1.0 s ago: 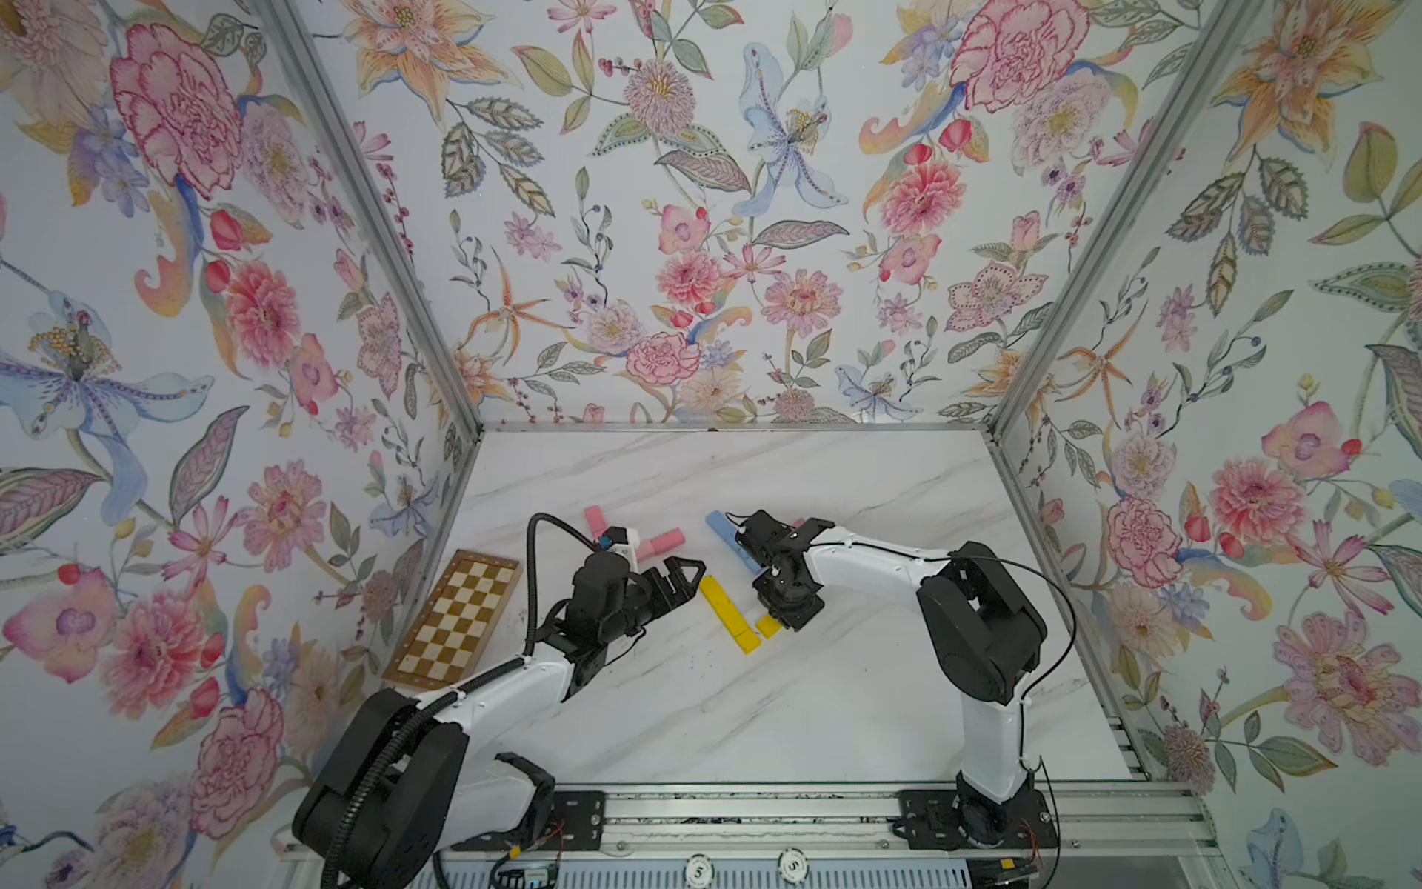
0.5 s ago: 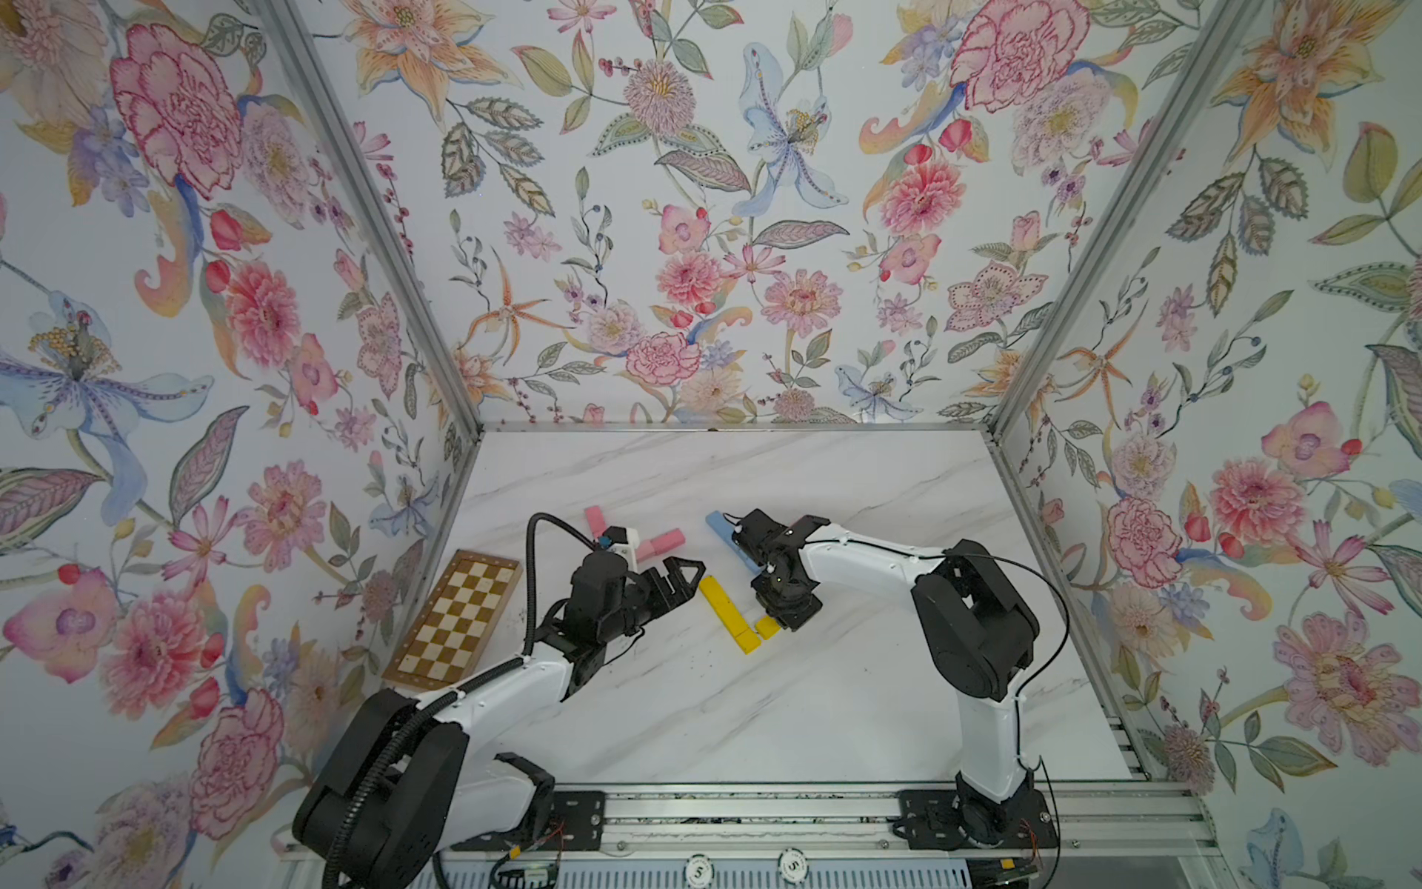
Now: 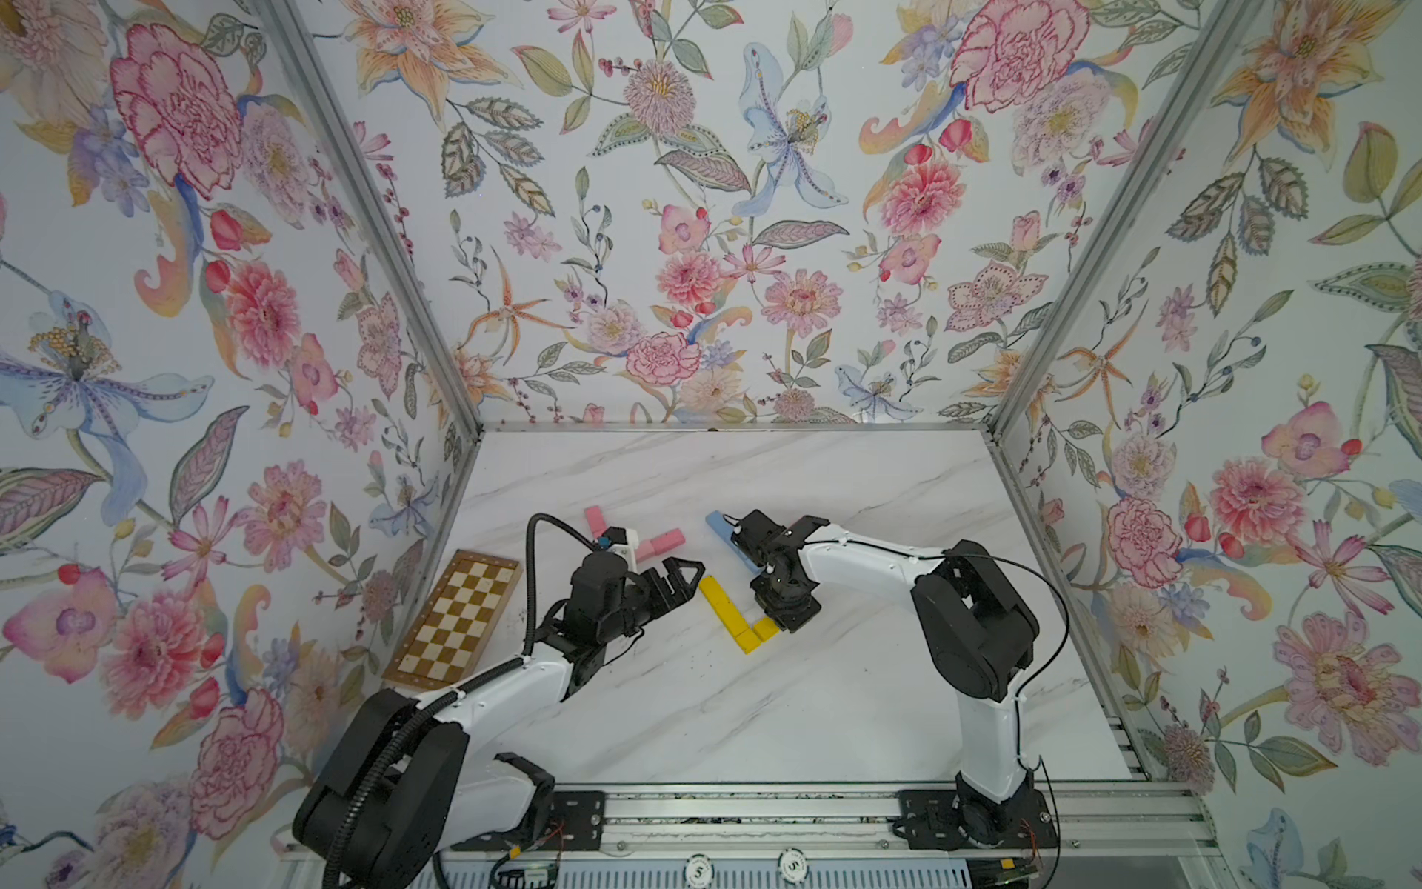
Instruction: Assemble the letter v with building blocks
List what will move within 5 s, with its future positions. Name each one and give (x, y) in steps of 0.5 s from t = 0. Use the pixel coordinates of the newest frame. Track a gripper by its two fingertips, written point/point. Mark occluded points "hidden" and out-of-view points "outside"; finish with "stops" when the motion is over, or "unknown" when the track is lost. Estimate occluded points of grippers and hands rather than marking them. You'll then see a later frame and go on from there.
small yellow block: hidden hidden hidden (915, 589) (914, 589) (911, 589) (880, 590) (842, 592) (803, 593) stops
robot's left gripper: (668, 588)/(702, 567) (668, 589)/(702, 568) (667, 588)/(702, 567) (689, 574)/(727, 560) (778, 577)/(823, 580) (780, 577)/(826, 579) (771, 579)/(818, 580) (708, 587)/(751, 577) (699, 593)/(740, 581) stops
robot's right gripper: (773, 614)/(784, 626) (770, 612)/(784, 629) (768, 608)/(792, 637) (840, 541)/(876, 588) (936, 570)/(960, 615) (908, 563)/(926, 597) (909, 580)/(916, 593) (828, 578)/(837, 589) (795, 583)/(805, 594) stops

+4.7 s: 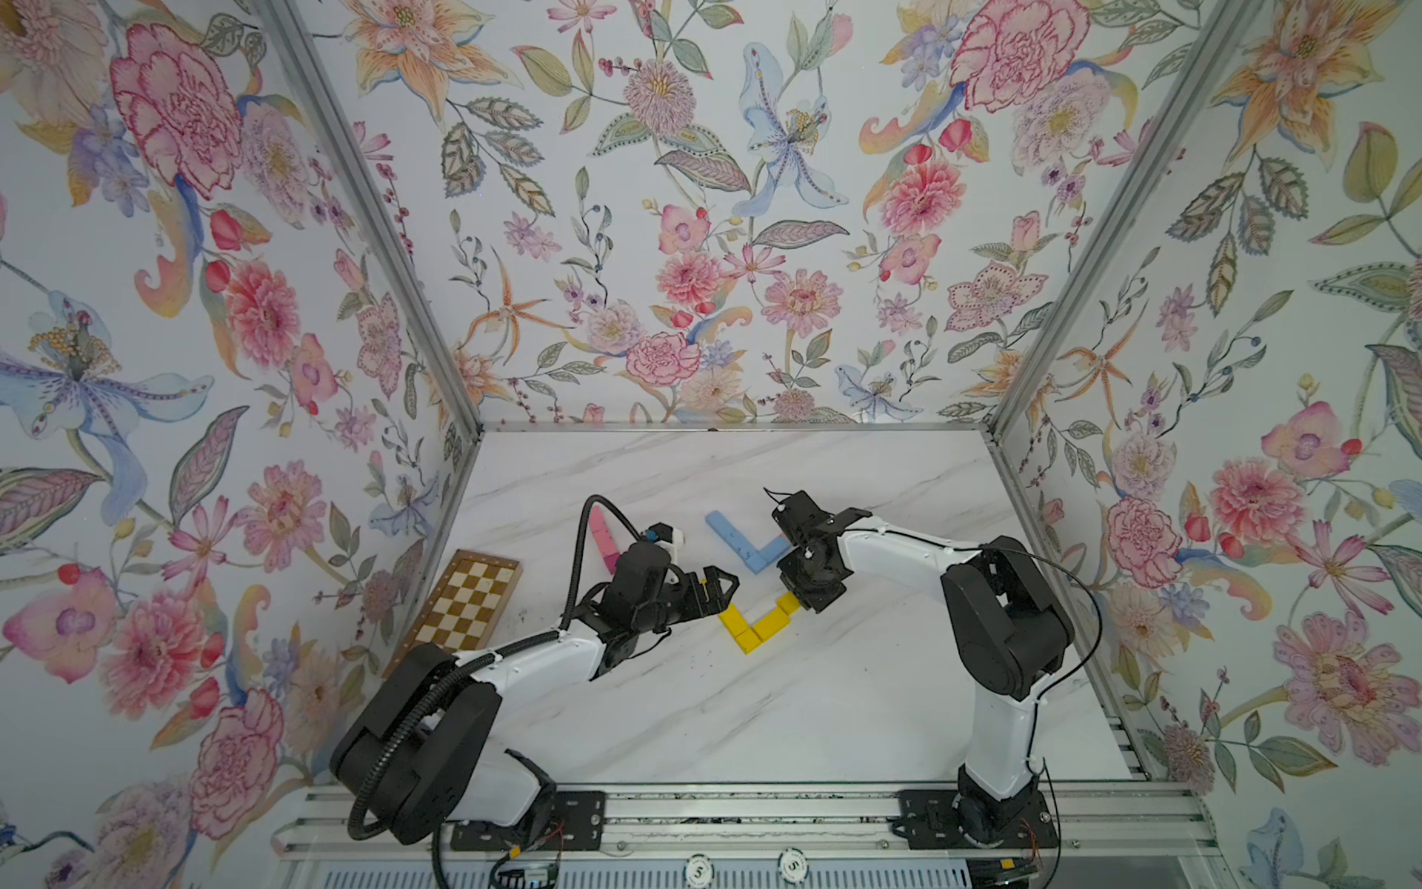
robot's left gripper: (695, 593)/(737, 581) (695, 593)/(737, 581) (696, 593)/(737, 582) (696, 593)/(737, 581) (696, 591)/(738, 580) (697, 594)/(738, 583) (697, 596)/(738, 585) (696, 596)/(738, 585) (685, 590)/(730, 583) (501, 514)/(562, 496) (449, 554)/(504, 527)
robot's right gripper: (794, 591)/(803, 602) (794, 591)/(805, 604) (795, 593)/(806, 606) (795, 595)/(806, 608) (795, 596)/(806, 609) (794, 597)/(806, 611) (793, 598)/(806, 613) (789, 594)/(806, 615) (799, 542)/(839, 581) (964, 514)/(1015, 548) (960, 542)/(1017, 564)

